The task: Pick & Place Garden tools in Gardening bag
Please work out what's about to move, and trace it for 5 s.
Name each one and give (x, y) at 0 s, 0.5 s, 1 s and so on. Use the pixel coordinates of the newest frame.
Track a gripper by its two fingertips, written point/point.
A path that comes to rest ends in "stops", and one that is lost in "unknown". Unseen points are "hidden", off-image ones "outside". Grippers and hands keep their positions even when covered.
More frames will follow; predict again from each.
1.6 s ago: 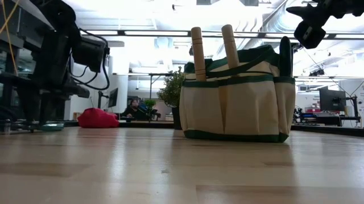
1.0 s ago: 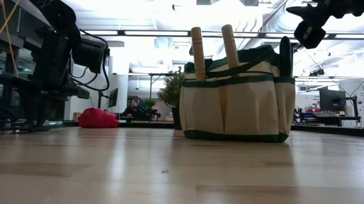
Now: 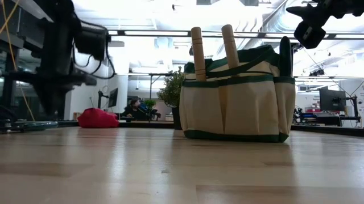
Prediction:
green-handled pruning shears: (31, 127) (48, 119) (65, 112) (97, 100) (129, 88) (143, 79) (151, 65) (153, 54) (179, 43) (179, 41) (189, 39)
robot's left gripper: (50, 112)/(51, 112) (86, 80)/(86, 80) (102, 60)/(102, 60) (114, 39)/(114, 39) (132, 23)/(132, 23) (141, 11)/(141, 11) outside outside outside outside outside

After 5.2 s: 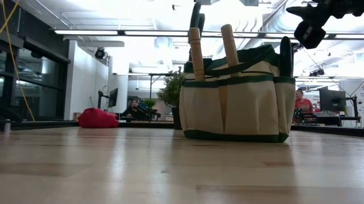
green-handled pruning shears: (195, 37) (195, 38) (196, 38) (196, 41) (196, 46) (195, 53) (195, 60) (193, 70) (191, 76) (191, 80) (191, 81)
robot's left gripper: outside outside outside outside outside outside outside outside (189, 0)/(189, 0) (183, 10)/(183, 10) (179, 17)/(179, 17)

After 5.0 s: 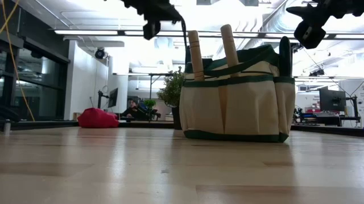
green-handled pruning shears: (191, 81) (183, 69) (178, 73) (179, 89) (179, 89) (179, 89) (179, 89) (179, 89) (179, 89) (179, 89) hidden
robot's left gripper: (179, 17)/(179, 17) (178, 4)/(178, 4) outside (175, 14)/(175, 14) (169, 11)/(169, 11) (169, 12)/(169, 9) (171, 20)/(169, 2) (174, 20)/(173, 2) (183, 14)/(179, 1) (185, 50)/(177, 47) (186, 56)/(176, 55)

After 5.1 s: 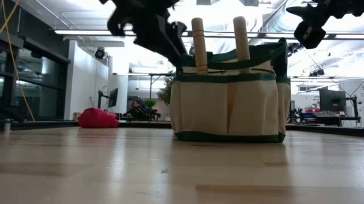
beige and green gardening bag: (231, 96) (230, 96) (208, 95) (179, 95) (162, 96) (169, 96) (182, 96) stops
wooden-handled hand rake: hidden hidden hidden (219, 129) (219, 129) (219, 129) (225, 129) stops
robot's left gripper: (186, 60)/(178, 60) (182, 74)/(179, 75) (156, 77)/(156, 77) (128, 79)/(128, 79) (123, 81)/(123, 81) (148, 85)/(148, 85) (162, 86)/(162, 86) (160, 84)/(158, 85) (158, 71)/(152, 76) (143, 47)/(143, 45) (125, 25)/(126, 19)

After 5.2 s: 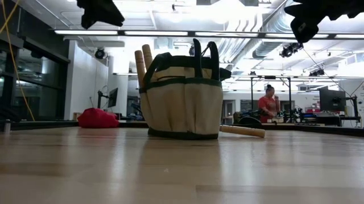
wooden-handled hand rake: (227, 129) (227, 129) (227, 129) (227, 129) (227, 129) (227, 129) (227, 129) (239, 87) (253, 39) (251, 3) (208, 0)
robot's left gripper: (122, 24)/(123, 20) (129, 32)/(129, 30) (116, 30)/(116, 30) (114, 26)/(114, 25) (114, 26)/(114, 26) (113, 27)/(114, 27) (113, 26)/(114, 26) (113, 25)/(113, 24) (121, 4)/(121, 3) outside outside
robot's right gripper: (292, 1)/(285, 10) outside/(284, 1) (274, 10)/(272, 19) (262, 67)/(263, 71) (258, 109)/(261, 114) (250, 135)/(255, 136) (255, 138)/(257, 138) (275, 127)/(276, 128) (292, 65)/(294, 68) outside outside

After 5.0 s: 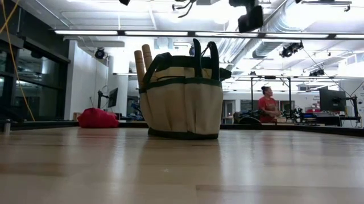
wooden-handled hand rake: (209, 0) (196, 1) (195, 1) (192, 2) (186, 2) (181, 0) hidden (188, 0) (192, 0) stops
robot's left gripper: outside outside/(175, 5) outside/(178, 2) outside/(178, 2) outside outside outside outside outside stops

